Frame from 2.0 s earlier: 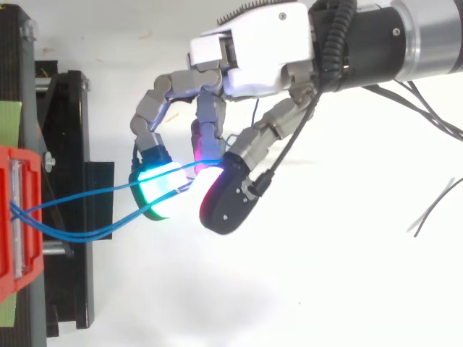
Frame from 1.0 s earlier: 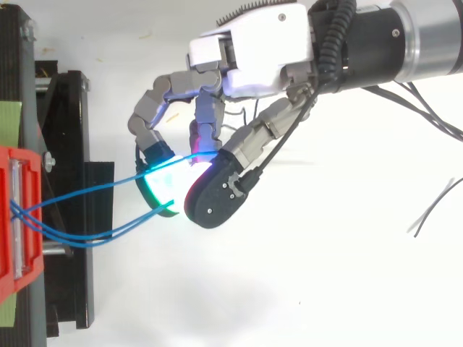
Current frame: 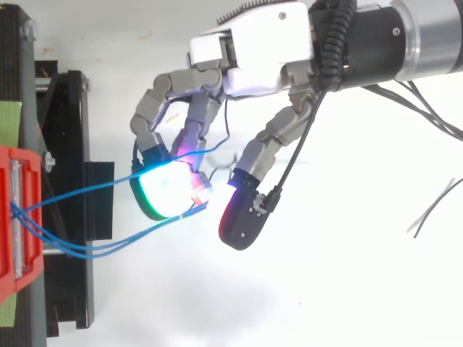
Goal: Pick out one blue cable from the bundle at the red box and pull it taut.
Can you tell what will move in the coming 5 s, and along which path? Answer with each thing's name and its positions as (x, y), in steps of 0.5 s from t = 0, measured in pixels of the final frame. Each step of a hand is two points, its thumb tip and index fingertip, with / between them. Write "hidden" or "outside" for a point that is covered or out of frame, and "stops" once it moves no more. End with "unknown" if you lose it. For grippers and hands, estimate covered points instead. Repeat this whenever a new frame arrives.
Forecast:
blue cable: (135, 176) (130, 176) (128, 176) (126, 176) (122, 169) (120, 153) (121, 144) (120, 134) (122, 143) stops
blue cable: (123, 241) (75, 301) (89, 287) (91, 284) stops
blue cable: (123, 246) (74, 304) (86, 290) (88, 287) stops
robot hand: (222, 241)/(172, 214) (194, 218)/(161, 213) (161, 168)/(159, 213) (152, 166)/(153, 212) (148, 175)/(145, 208) (143, 165)/(140, 194) (137, 146)/(146, 182) (127, 115)/(141, 169) (130, 135)/(137, 168) (126, 121)/(137, 169) (119, 95)/(137, 169)

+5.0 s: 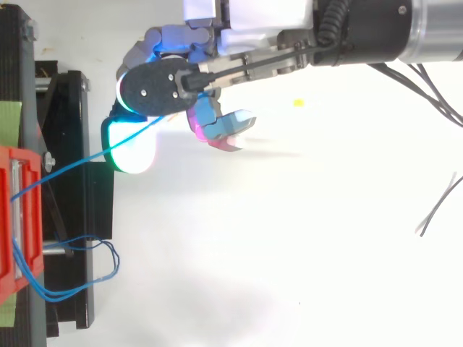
blue cable: (123, 142) (126, 151) (128, 158) (128, 162) (129, 165) (129, 168) (129, 167) (130, 176) (135, 183) (128, 179) (114, 183)
blue cable: (91, 283) (91, 283) (91, 283) (91, 283) (91, 283) (91, 283) (91, 283) (90, 280) (88, 277) (87, 279) (81, 284)
blue cable: (88, 286) (88, 286) (88, 286) (88, 286) (88, 286) (88, 286) (88, 286) (87, 284) (87, 282) (85, 284) (79, 289)
robot hand: (119, 95)/(137, 169) (127, 128)/(138, 170) (133, 152)/(138, 171) (137, 164)/(137, 174) (140, 176)/(137, 179) (143, 187)/(139, 186) (144, 190)/(141, 188) (181, 194)/(178, 186) (217, 198)/(215, 187) (206, 195)/(203, 189) (185, 201)/(175, 205)

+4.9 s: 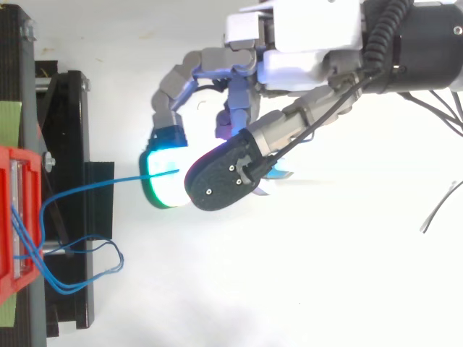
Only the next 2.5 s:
blue cable: (114, 181) (114, 191) (113, 201) (113, 208) stops
blue cable: (81, 283) (81, 287) (80, 291) stops
robot hand: (184, 198)/(175, 203) (187, 211)/(172, 213) (189, 223)/(170, 223) (190, 233)/(168, 231) stops

